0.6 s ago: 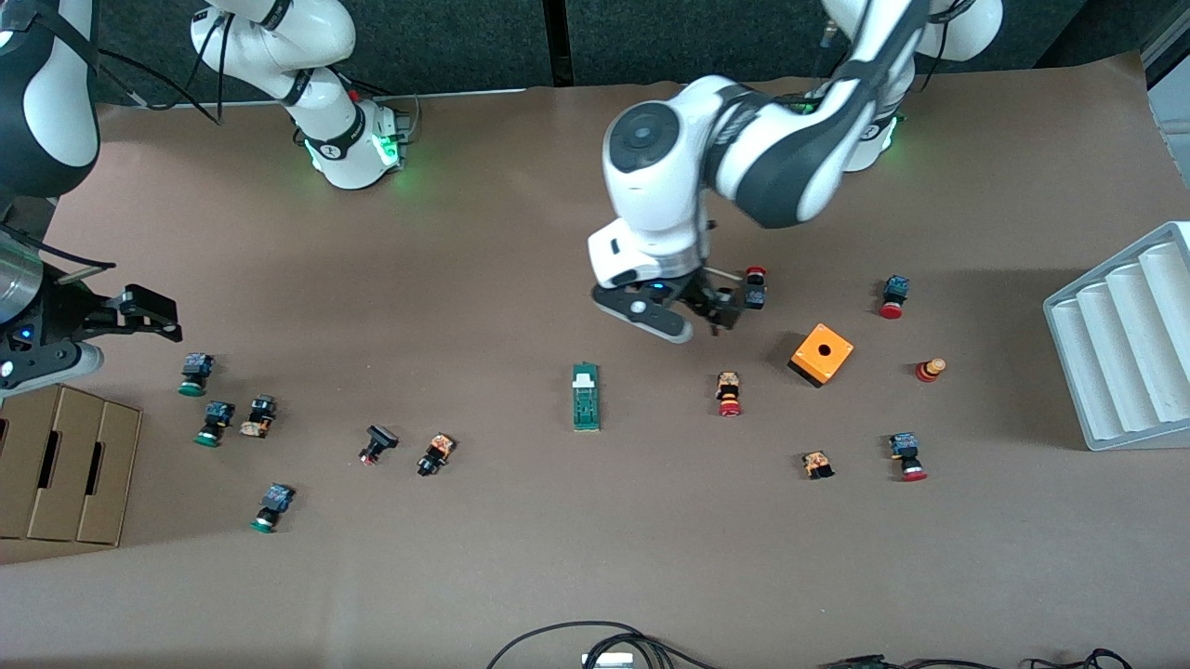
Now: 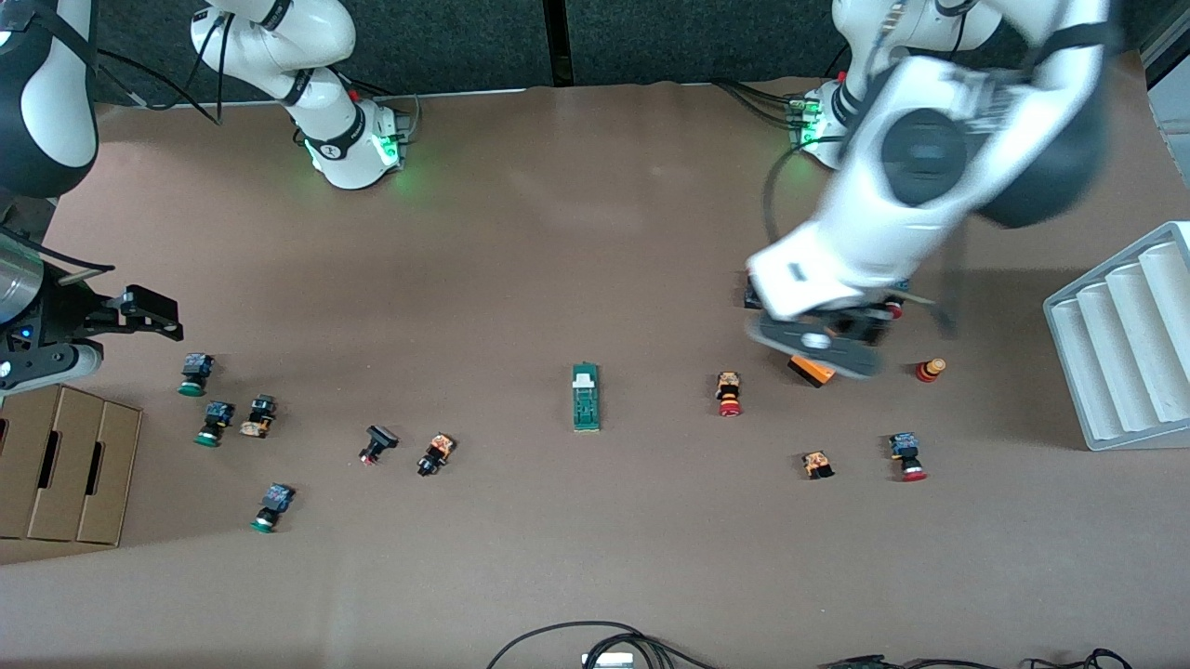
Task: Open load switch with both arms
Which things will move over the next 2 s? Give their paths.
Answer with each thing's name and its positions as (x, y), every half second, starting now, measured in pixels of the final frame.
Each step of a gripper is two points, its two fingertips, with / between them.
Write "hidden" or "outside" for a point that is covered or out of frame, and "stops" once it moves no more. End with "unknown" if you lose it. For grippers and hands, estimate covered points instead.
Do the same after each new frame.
robot's left gripper: (761, 315)/(828, 341) (900, 306)/(978, 325) (1000, 292)/(1081, 296) (1007, 282)/(1086, 284) (1008, 282)/(1087, 280)

